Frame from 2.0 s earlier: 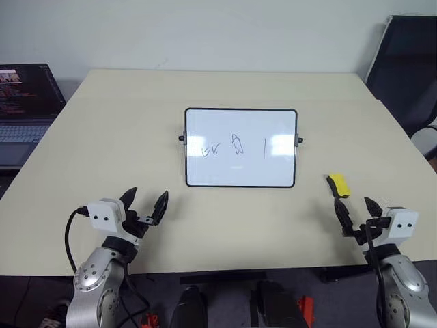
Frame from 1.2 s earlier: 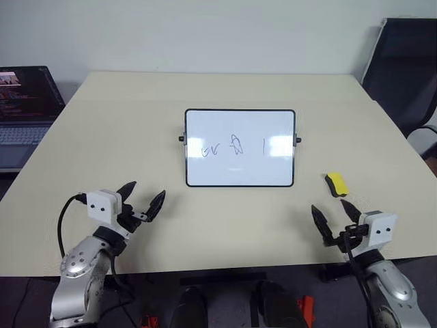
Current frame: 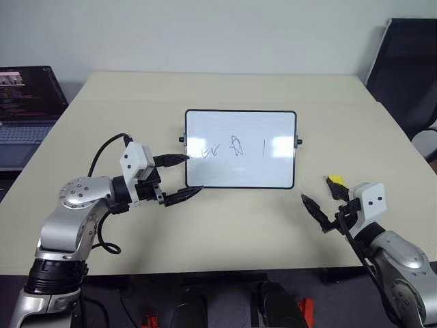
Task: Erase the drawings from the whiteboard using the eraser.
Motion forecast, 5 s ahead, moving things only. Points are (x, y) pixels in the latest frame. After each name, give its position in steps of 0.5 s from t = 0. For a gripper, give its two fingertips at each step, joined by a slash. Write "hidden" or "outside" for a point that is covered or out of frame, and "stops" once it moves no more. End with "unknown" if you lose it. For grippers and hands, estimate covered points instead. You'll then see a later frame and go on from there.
yellow and black eraser: (338, 187) (350, 193) (352, 194) (354, 195) (354, 194) (347, 194) (309, 162) (292, 153) (284, 145) (278, 156) (278, 145)
left gripper: (190, 157)/(204, 187) (202, 153)/(214, 184) (226, 157)/(231, 191) (251, 161)/(247, 198) (250, 165)/(247, 202) (226, 156)/(233, 188) (218, 147)/(230, 175) (218, 150)/(230, 177) (216, 154)/(228, 181) (214, 156)/(226, 182) (211, 159)/(224, 184)
right gripper: (301, 194)/(326, 180) (303, 194)/(330, 183) (321, 191)/(349, 184) (339, 188)/(367, 185) (343, 187)/(363, 186) (335, 187)/(351, 185) (296, 161)/(310, 156) (281, 155)/(294, 147) (275, 147)/(287, 139) (270, 160)/(280, 150) (270, 148)/(280, 139)

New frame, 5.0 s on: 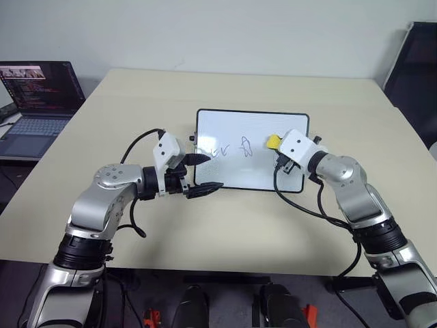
yellow and black eraser: (278, 145) (268, 150) (283, 165) (274, 160) (268, 161) (266, 154) (259, 142) (251, 141) (249, 154) (254, 154) (258, 148)
left gripper: (211, 159)/(224, 184) (186, 148)/(203, 169) (176, 148)/(193, 169) (178, 147)/(195, 168) (180, 145)/(197, 167) (182, 145)/(198, 167) (184, 150)/(200, 172) (187, 152)/(203, 176) stops
right gripper: (270, 148)/(280, 139) (254, 150)/(270, 144) (268, 161)/(285, 159) (260, 158)/(277, 155) (253, 159)/(270, 156) (251, 153)/(268, 150) (247, 143)/(261, 135) (242, 144)/(253, 135) (242, 158)/(251, 146) (246, 159)/(256, 147) (250, 152)/(260, 142)

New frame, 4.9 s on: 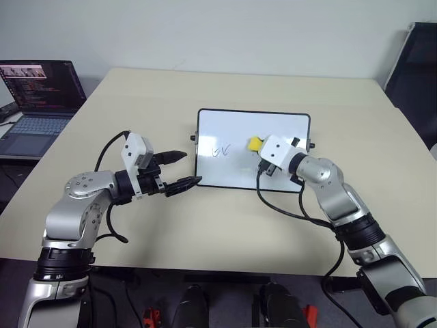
yellow and black eraser: (259, 146) (254, 156) (258, 169) (257, 177) (257, 177) (250, 168) (232, 141) (229, 143) (226, 163) (219, 164) (217, 159)
left gripper: (187, 154)/(202, 177) (188, 151)/(203, 175) (181, 151)/(197, 173) (181, 157)/(195, 180) (181, 159)/(196, 183) (181, 161)/(194, 185) (179, 162)/(193, 186) stops
right gripper: (251, 150)/(262, 139) (243, 159)/(256, 150) (243, 170)/(259, 164) (242, 177)/(258, 171) (242, 177)/(258, 171) (235, 168)/(251, 162) (224, 145)/(234, 134) (223, 149)/(231, 136) (219, 169)/(226, 154) (212, 171)/(218, 156) (212, 166)/(215, 151)

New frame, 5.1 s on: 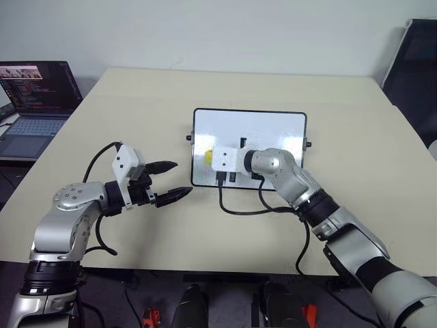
yellow and black eraser: (216, 158) (222, 145) (239, 158) (262, 155) (286, 152) (279, 163) (277, 166) (281, 174) (320, 165) (337, 193) (341, 193)
left gripper: (178, 164)/(193, 188) (178, 163)/(193, 187) (185, 160)/(199, 186) (194, 157)/(206, 184) (203, 153)/(214, 182) (203, 154)/(214, 182) (204, 153)/(214, 182) (206, 152)/(216, 180) (241, 156)/(243, 191) (277, 158)/(273, 194) (280, 163)/(274, 200)
right gripper: (212, 165)/(215, 150) (216, 152)/(221, 137) (233, 164)/(238, 150) (256, 160)/(263, 147) (279, 156)/(288, 145) (272, 168)/(281, 156) (270, 170)/(279, 158) (273, 179)/(282, 167) (307, 161)/(324, 162) (325, 187)/(342, 185) (328, 186)/(349, 184)

